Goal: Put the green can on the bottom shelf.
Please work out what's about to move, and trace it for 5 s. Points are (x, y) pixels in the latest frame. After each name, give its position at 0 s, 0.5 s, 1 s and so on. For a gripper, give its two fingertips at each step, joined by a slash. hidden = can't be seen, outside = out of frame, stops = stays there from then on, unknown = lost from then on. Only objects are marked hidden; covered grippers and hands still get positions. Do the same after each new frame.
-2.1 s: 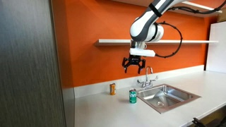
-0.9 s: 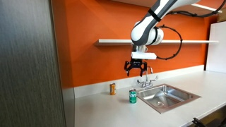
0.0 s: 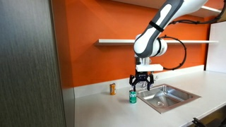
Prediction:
gripper: (147, 90)/(135, 91) (147, 97)/(135, 98) (146, 102)/(135, 102) (143, 101)/(132, 101) (141, 98)/(131, 98) (139, 96)/(129, 96) (138, 94)/(128, 95) (138, 93)/(128, 94) (135, 94)/(129, 95) stops

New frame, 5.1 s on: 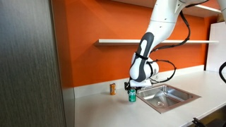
green soda can: (132, 95) (132, 89) (132, 82) (132, 74) (133, 64) (133, 54) (132, 41) (132, 29) (131, 27) (129, 28) (128, 30)
gripper: (135, 93)/(128, 93) (135, 88)/(128, 88) (135, 81)/(128, 82) (135, 72)/(128, 73) (136, 64)/(128, 63) (137, 52)/(128, 52) (136, 40)/(128, 39) (137, 28)/(128, 28) (134, 25)/(127, 25) (132, 27)/(125, 27) (130, 29)/(124, 29)

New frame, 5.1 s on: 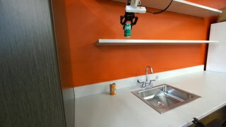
green soda can: (127, 30) (126, 31) (126, 32) (125, 32) (124, 33) stops
gripper: (130, 29)/(124, 29) (129, 30)/(123, 30) (129, 31)/(123, 32) (127, 31)/(121, 31) (127, 32)/(121, 32) (127, 33)/(121, 33) (128, 33)/(121, 33) (129, 32)/(120, 32) stops

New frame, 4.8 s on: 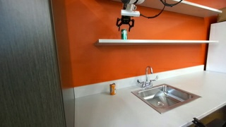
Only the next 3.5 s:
gripper: (129, 31)/(119, 31) (130, 30)/(120, 30) (132, 31)/(121, 30) (136, 33)/(125, 33) (143, 38)/(130, 38) (148, 45)/(135, 45) (151, 51)/(138, 51) (153, 55)/(142, 56)

